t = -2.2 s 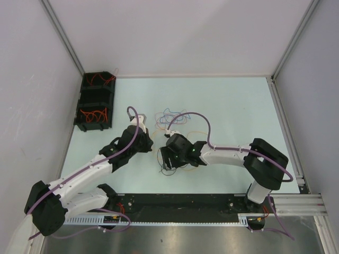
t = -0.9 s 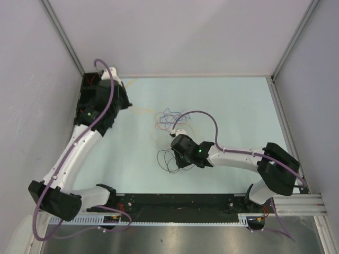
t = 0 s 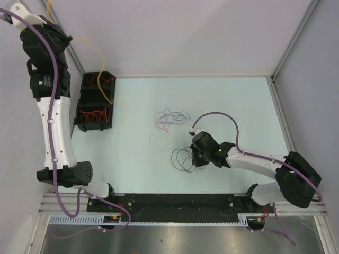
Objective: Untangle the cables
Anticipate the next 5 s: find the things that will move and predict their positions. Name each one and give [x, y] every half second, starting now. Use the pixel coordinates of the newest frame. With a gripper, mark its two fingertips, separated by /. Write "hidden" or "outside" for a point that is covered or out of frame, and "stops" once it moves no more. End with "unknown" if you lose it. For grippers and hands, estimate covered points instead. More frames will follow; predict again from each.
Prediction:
yellow cable: [85, 50] [85, 61] [81, 60] [73, 58] [69, 57] [68, 56] [69, 54] [71, 59] [76, 71] [85, 77] [94, 74]
dark brown cable: [186, 160] [186, 160] [184, 161] [183, 161] [182, 161] [182, 160] [181, 160] [180, 159] [180, 159] [179, 162] [179, 162]
robot's left gripper: [57, 25]/[57, 25] [47, 12]/[47, 12] [37, 3]/[37, 3] [20, 3]/[20, 3] outside [39, 26]/[39, 26] [22, 5]/[22, 5] [28, 10]/[28, 10] [51, 45]/[51, 45] [67, 57]/[67, 57] [83, 50]/[83, 50]
robot's right gripper: [193, 162]/[193, 162] [190, 164]/[190, 164] [188, 167]/[188, 167] [183, 166]/[183, 166] [181, 165]/[181, 165] [180, 164]/[180, 164] [180, 164]/[180, 164] [180, 163]/[180, 163] [180, 164]/[180, 164] [179, 166]/[179, 166] [180, 167]/[180, 167]

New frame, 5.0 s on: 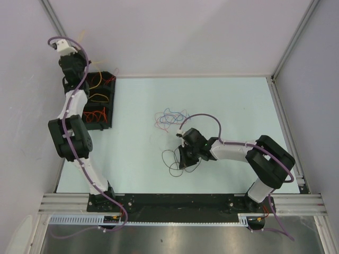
yellow cable: [94, 74] [97, 80] [96, 86] [94, 90] [95, 93] [95, 93] hidden hidden [94, 92] stops
dark brown cable: [179, 162] [180, 161] [180, 162] [180, 164] [180, 165] [181, 164] [182, 163] [181, 160] [172, 145] [172, 147] [173, 149]
robot's left gripper: [83, 50]/[83, 50] [88, 61]/[88, 61] [84, 73]/[84, 73] [82, 87]/[82, 87] [93, 98]/[93, 98] [92, 99]/[94, 96] [83, 93]/[87, 85] [110, 95]/[117, 89] [142, 137]/[150, 136] [151, 143]/[160, 143] [157, 144]/[165, 145]
robot's right gripper: [180, 167]/[180, 167] [180, 166]/[180, 166] [181, 167]/[181, 167] [181, 169]/[181, 169] [185, 171]/[185, 171] [186, 170]/[186, 170] [186, 169]/[186, 169] [181, 159]/[181, 159] [173, 144]/[173, 144] [173, 150]/[173, 150] [174, 153]/[174, 153]

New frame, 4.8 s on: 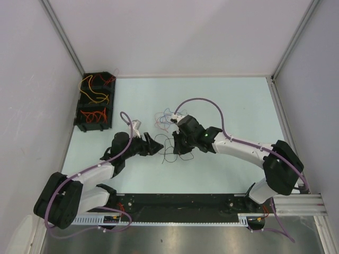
dark brown cable: [173, 149] [174, 149] [174, 147] [173, 145] [154, 121] [131, 97] [99, 89] [86, 96] [86, 102] [88, 107] [89, 109]
robot's left gripper: [155, 145]/[163, 146] [158, 147]/[166, 148] [163, 149]/[167, 150] [165, 147]/[165, 147] [154, 123]/[154, 123] [126, 96]/[126, 96] [91, 84]/[91, 84] [76, 91]/[76, 91] [78, 100]/[78, 100] [80, 107]/[80, 107] [83, 111]/[83, 111]
robot's right gripper: [174, 152]/[174, 152] [174, 152]/[174, 152] [173, 148]/[173, 148] [169, 149]/[175, 147] [178, 137]/[189, 134] [189, 141]/[199, 139] [191, 146]/[201, 143] [191, 148]/[200, 146] [191, 151]/[200, 148] stops

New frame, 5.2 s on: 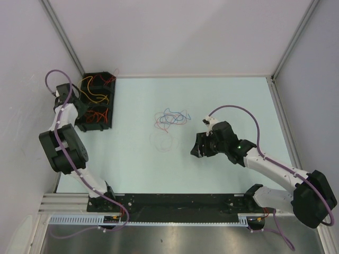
blue cable: [173, 117] [173, 117] [173, 117] [173, 117] [173, 117] [173, 118] [173, 113] [180, 85] [209, 119] [213, 131] [209, 136]
robot's left gripper: [84, 113]/[84, 113] [77, 117]/[86, 110] [91, 99]/[108, 91] [128, 124]/[146, 124] [124, 135]/[142, 137] [122, 135]/[140, 136] [122, 135]/[140, 136] [123, 135]/[140, 136] [139, 130]/[157, 131] [153, 122]/[170, 121] [153, 122]/[168, 121]
robot's right gripper: [191, 152]/[200, 150] [191, 152]/[200, 150] [190, 152]/[199, 150] [184, 144]/[193, 143] [169, 119]/[177, 119] [159, 112]/[166, 112] [162, 111]/[162, 111] [187, 69]/[187, 69] [207, 109]/[207, 109] [216, 117]/[216, 117] [212, 125]/[212, 125]

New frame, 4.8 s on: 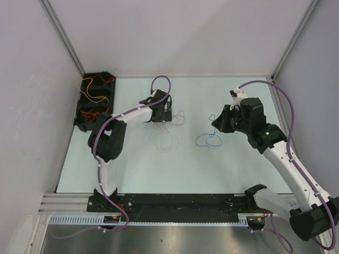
blue cable: [209, 135] [210, 137] [211, 138] [210, 141] [207, 143] [207, 144] stops
pink cable: [169, 121] [172, 120] [170, 120] [149, 104] [115, 87] [107, 79] [97, 83] [97, 88] [93, 88] [95, 90] [96, 92]
robot's left gripper: [152, 120]/[167, 120] [161, 121]/[163, 121] [158, 118]/[158, 118] [141, 94]/[141, 94] [111, 74]/[111, 74] [92, 63]/[92, 63] [84, 65]/[84, 65] [81, 73]/[81, 73] [77, 76]/[77, 76] [85, 80]/[85, 80] [89, 85]/[89, 85]
robot's right gripper: [213, 123]/[213, 123] [212, 125]/[212, 125] [210, 125]/[210, 125] [207, 128]/[207, 128] [204, 130]/[204, 130] [203, 133]/[203, 133] [203, 135]/[203, 135] [203, 136]/[203, 136] stops

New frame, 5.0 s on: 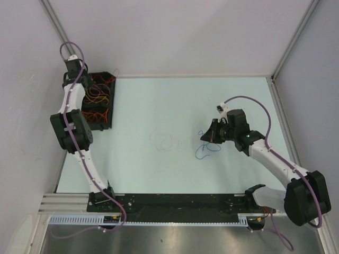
blue cable: [207, 147] [207, 147] [207, 147] [207, 147] [203, 143] [198, 143] [199, 145] [199, 145] [200, 146] [199, 146] [183, 138]
robot's left gripper: [89, 84]/[89, 84] [90, 91]/[90, 91] [92, 97]/[92, 97] [89, 100]/[95, 96] [78, 80]/[91, 71] [142, 107]/[156, 106] [174, 142]/[186, 149] [185, 146]/[195, 155] [193, 149]/[199, 153] [196, 148]/[196, 148] [180, 136]/[180, 136]
robot's right gripper: [202, 138]/[202, 138] [200, 138]/[200, 138] [200, 138]/[200, 138] [200, 138]/[200, 138] [199, 133]/[199, 133] [191, 129]/[191, 129] [192, 134]/[192, 134] [193, 135]/[193, 135] [192, 135]/[192, 135] [193, 135]/[193, 135] [201, 123]/[213, 126]

